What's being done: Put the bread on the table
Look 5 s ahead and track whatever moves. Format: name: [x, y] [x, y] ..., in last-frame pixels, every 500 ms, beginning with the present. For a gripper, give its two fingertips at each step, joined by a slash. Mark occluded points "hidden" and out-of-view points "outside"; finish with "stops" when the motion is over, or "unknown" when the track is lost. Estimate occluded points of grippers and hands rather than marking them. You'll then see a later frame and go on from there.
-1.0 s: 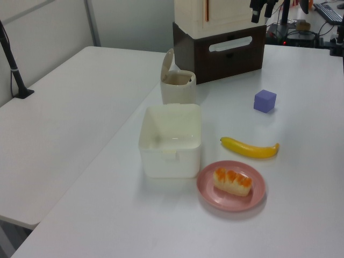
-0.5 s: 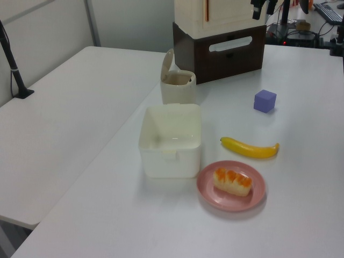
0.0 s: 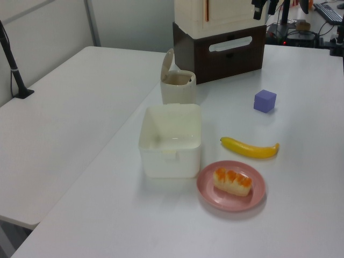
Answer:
bread roll with orange top: [233, 182] [233, 182] [233, 182] [233, 182] [233, 182] [233, 182] [233, 182] [233, 182] [232, 181] [232, 181] [231, 170]
gripper: [271, 14]/[257, 19] [270, 15]/[257, 20] [262, 34]/[252, 47] [244, 78]/[235, 96] [243, 107]/[237, 129] [244, 137]/[237, 161] [232, 163]/[226, 186] [237, 178]/[232, 203] [235, 171]/[231, 196] [237, 176]/[234, 191] [234, 176]/[233, 180]

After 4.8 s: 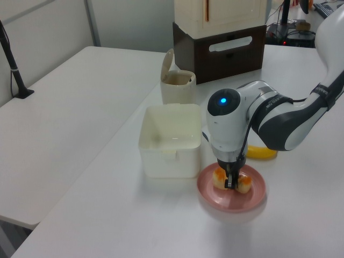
bread roll with orange top: [232, 181] [230, 152] [238, 131] [245, 114] [248, 110] [254, 113] [260, 115] stops
gripper: [236, 180]/[235, 186] [232, 150]/[231, 152] [237, 110]/[236, 112] [248, 115]/[248, 117] [251, 108]/[250, 111] [253, 99]/[246, 115] [253, 96]/[244, 114] [245, 73]/[231, 86] [250, 33]/[231, 39] [261, 17]/[242, 21] [260, 17]/[244, 22]

